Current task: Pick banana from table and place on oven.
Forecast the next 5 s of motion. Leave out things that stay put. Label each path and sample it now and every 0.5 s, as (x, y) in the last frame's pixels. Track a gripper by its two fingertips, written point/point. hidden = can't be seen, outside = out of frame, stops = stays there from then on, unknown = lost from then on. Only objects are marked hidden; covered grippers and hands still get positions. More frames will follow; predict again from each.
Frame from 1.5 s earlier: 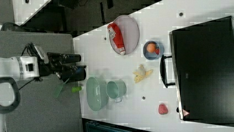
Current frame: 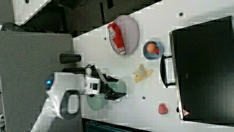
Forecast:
peeled toy banana: (142, 74) (142, 74) (142, 77) (141, 79) (135, 77) (118, 79) (90, 86) (105, 87) (134, 87) (152, 86) (167, 85)
black two-finger gripper: (118, 80)/(127, 94) (125, 71)/(134, 84) (133, 74)/(142, 85) (140, 76)/(148, 85) (136, 72)/(142, 78) (118, 74)/(124, 78) (87, 80)/(95, 85) (104, 80)/(112, 86) (135, 79)/(142, 85) (150, 79)/(158, 85) (163, 80)/(170, 84)

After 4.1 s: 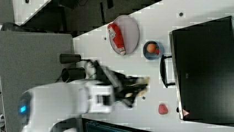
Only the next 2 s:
peeled toy banana: (139, 87) (154, 86) (169, 85) (184, 84) (185, 84)
black two-finger gripper: (140, 78)/(147, 85) (152, 79)/(160, 85) (165, 80)/(172, 84) (177, 81)/(185, 84) (120, 66)/(131, 74)

